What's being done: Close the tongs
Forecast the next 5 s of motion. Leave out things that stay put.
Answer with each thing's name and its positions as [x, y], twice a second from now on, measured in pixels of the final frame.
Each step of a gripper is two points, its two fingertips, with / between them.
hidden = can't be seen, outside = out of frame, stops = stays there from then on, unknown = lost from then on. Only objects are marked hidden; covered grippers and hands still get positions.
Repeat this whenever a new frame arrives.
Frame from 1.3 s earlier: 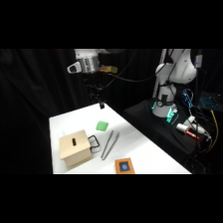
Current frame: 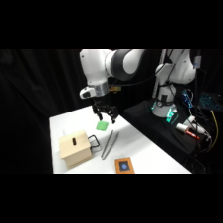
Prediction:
black robot gripper: [101, 120]/[114, 124] [101, 128]/[114, 132] [101, 136]/[114, 139] [99, 139]/[112, 143] [99, 144]/[112, 147] [101, 145]/[110, 147] [103, 146]/[107, 147] [102, 145]/[108, 147] [101, 138]/[110, 141] [99, 132]/[111, 136] [99, 128]/[112, 132]

